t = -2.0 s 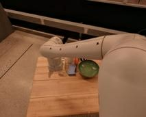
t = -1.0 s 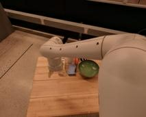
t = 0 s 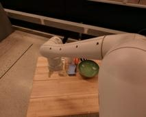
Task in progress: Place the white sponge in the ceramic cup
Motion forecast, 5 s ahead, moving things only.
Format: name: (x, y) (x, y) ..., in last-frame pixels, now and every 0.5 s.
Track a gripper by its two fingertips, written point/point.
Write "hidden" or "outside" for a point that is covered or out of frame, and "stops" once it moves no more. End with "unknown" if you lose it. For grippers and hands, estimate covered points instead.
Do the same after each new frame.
robot's right gripper: (51, 77)/(65, 75) (51, 68)/(64, 65) (52, 63)/(64, 60) (68, 70)/(80, 66) (65, 70)/(76, 65) (65, 68)/(76, 64) (65, 67)/(76, 63) (67, 67)/(76, 63) (66, 68)/(75, 62) (65, 70)/(74, 65) (65, 72)/(73, 67)

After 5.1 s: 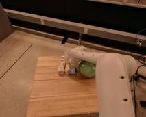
blue rectangular sponge: (73, 69) (73, 69) (73, 70) (72, 66) (71, 62) (66, 59) (63, 54) (66, 49) (70, 48) (72, 53) (71, 56)
robot's right gripper: (65, 72)/(73, 67) (67, 72)/(72, 70) (70, 70)/(70, 70) (69, 66)/(70, 65) (65, 61)/(66, 61) (61, 59)/(61, 59) (57, 54)/(58, 53) (59, 48)/(60, 47) (65, 48)/(65, 47) (67, 53)/(67, 53) (66, 55)/(67, 55)

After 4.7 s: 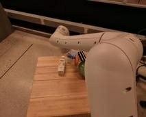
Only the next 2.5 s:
robot's right gripper: (66, 55)/(67, 54) (65, 55)/(66, 55) (64, 55)/(64, 55) (64, 54)/(65, 54) (63, 56)/(68, 53) (62, 56)/(68, 52)

